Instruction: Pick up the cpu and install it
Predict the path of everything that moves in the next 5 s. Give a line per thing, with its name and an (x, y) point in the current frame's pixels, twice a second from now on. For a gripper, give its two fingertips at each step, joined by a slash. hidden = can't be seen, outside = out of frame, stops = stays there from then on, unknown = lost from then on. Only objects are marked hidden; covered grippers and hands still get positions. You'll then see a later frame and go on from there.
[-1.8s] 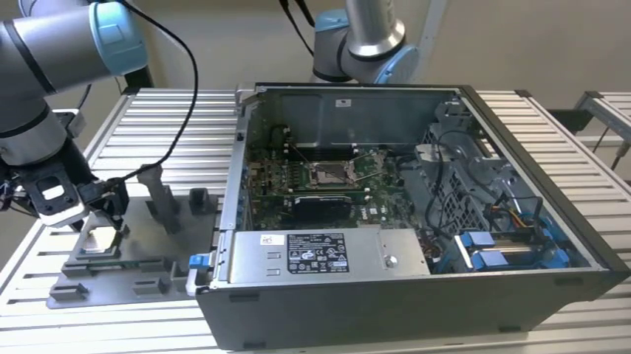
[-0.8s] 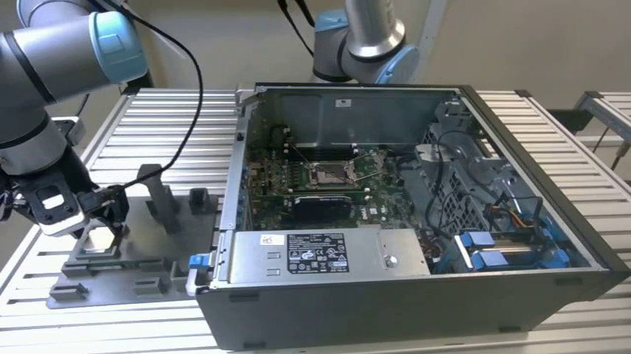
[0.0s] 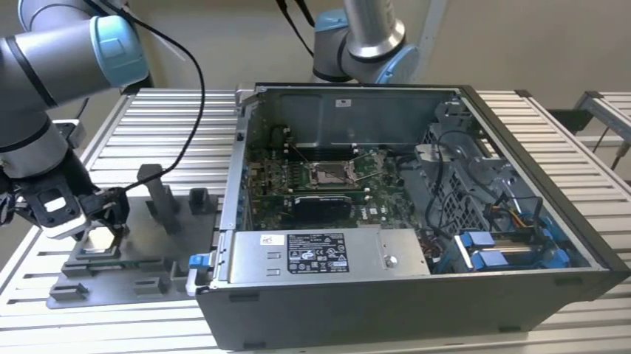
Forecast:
gripper: (123, 231)/(65, 236) (124, 233)/(66, 238) (124, 234)/(67, 239) (124, 234)/(67, 239) (124, 235)/(67, 239) (124, 236)/(67, 239) (123, 236)/(66, 239) (123, 237)/(66, 240) (123, 237)/(66, 240) (113, 239)/(80, 241) (98, 243)/(98, 243)

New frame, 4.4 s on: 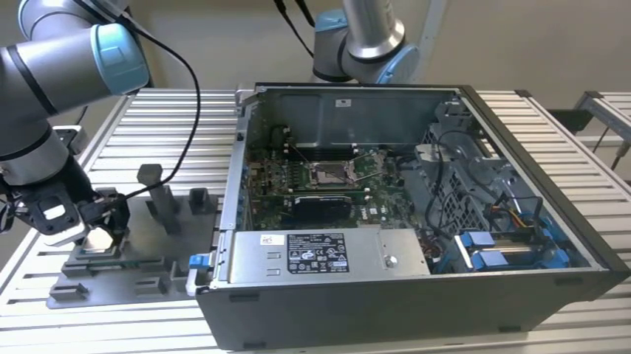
square silver CPU: (100, 239) (100, 239) (99, 239) (99, 239) (97, 237) (94, 233) (87, 224) (80, 216) (72, 207) (64, 198) (57, 190)
gripper: (123, 237)/(66, 240) (98, 243)/(98, 243) (98, 242)/(98, 242) (97, 242)/(97, 242) (97, 242)/(97, 242) (94, 238)/(94, 238) (89, 229)/(89, 229) (82, 220)/(82, 220) (75, 210)/(75, 210) (68, 199)/(68, 199) (61, 190)/(61, 190)

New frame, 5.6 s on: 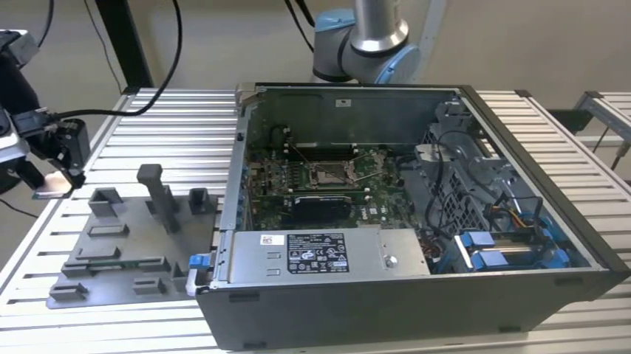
square silver CPU: (53, 185) (50, 181) (41, 169) (30, 155) (25, 148) (22, 144) (33, 144) (50, 143) (72, 143) (87, 141) (104, 140)
gripper: (58, 186)/(58, 186) (55, 182)/(55, 182) (47, 170)/(47, 170) (38, 156)/(38, 156) (30, 144)/(30, 144) (29, 144)/(29, 144) (36, 144)/(36, 144) (55, 143)/(55, 143) (74, 143)/(74, 143) (94, 143)/(94, 143) (107, 141)/(107, 141)

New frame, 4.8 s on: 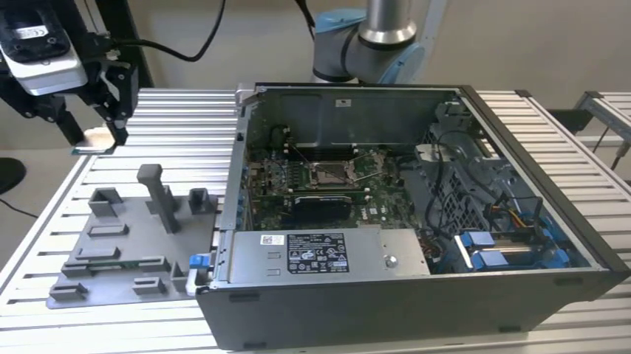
square silver CPU: (96, 141) (115, 140) (135, 139) (155, 139) (174, 139) (193, 138) (212, 138) (228, 138) (249, 137) (269, 137) (287, 137)
gripper: (100, 141)/(100, 141) (119, 141)/(119, 141) (138, 140)/(138, 140) (158, 140)/(158, 140) (177, 140)/(177, 140) (196, 140)/(196, 140) (215, 139)/(215, 139) (234, 139)/(234, 139) (252, 139)/(252, 139) (270, 138)/(270, 138) (288, 138)/(288, 138)

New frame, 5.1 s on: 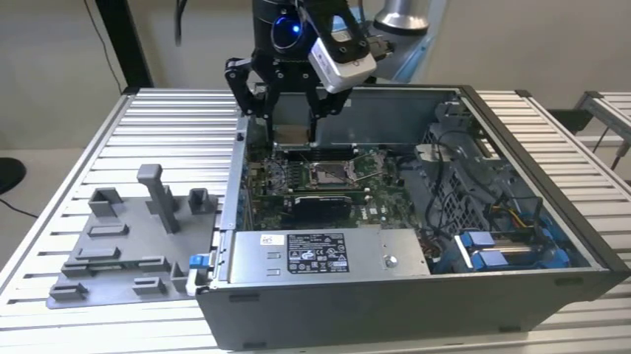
square silver CPU: (291, 137) (308, 136) (324, 136) (334, 135) (334, 135) (333, 129) (331, 120) (328, 115) (325, 110) (322, 105) (319, 100)
gripper: (292, 138)/(292, 138) (309, 138)/(309, 138) (324, 137)/(324, 137) (334, 137)/(334, 137) (334, 137)/(334, 137) (333, 131)/(333, 131) (331, 121)/(331, 121) (326, 114)/(326, 114) (322, 109)/(322, 109) (319, 105)/(319, 105) (317, 102)/(317, 102)

